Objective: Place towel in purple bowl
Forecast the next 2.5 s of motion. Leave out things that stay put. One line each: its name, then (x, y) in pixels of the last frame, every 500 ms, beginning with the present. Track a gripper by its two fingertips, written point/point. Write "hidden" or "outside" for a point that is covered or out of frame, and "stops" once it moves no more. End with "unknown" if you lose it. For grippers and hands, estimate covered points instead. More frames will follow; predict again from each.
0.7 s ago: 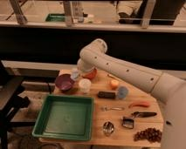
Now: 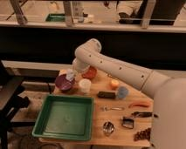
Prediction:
small light blue towel: (70, 75) (68, 75) (66, 75) (63, 76) (62, 76) (61, 77)
robot's right gripper: (75, 74)/(75, 73) (72, 74)/(71, 73) (67, 75)/(66, 74) (66, 74)/(64, 73) (67, 75)/(65, 74) (69, 79)/(60, 72)

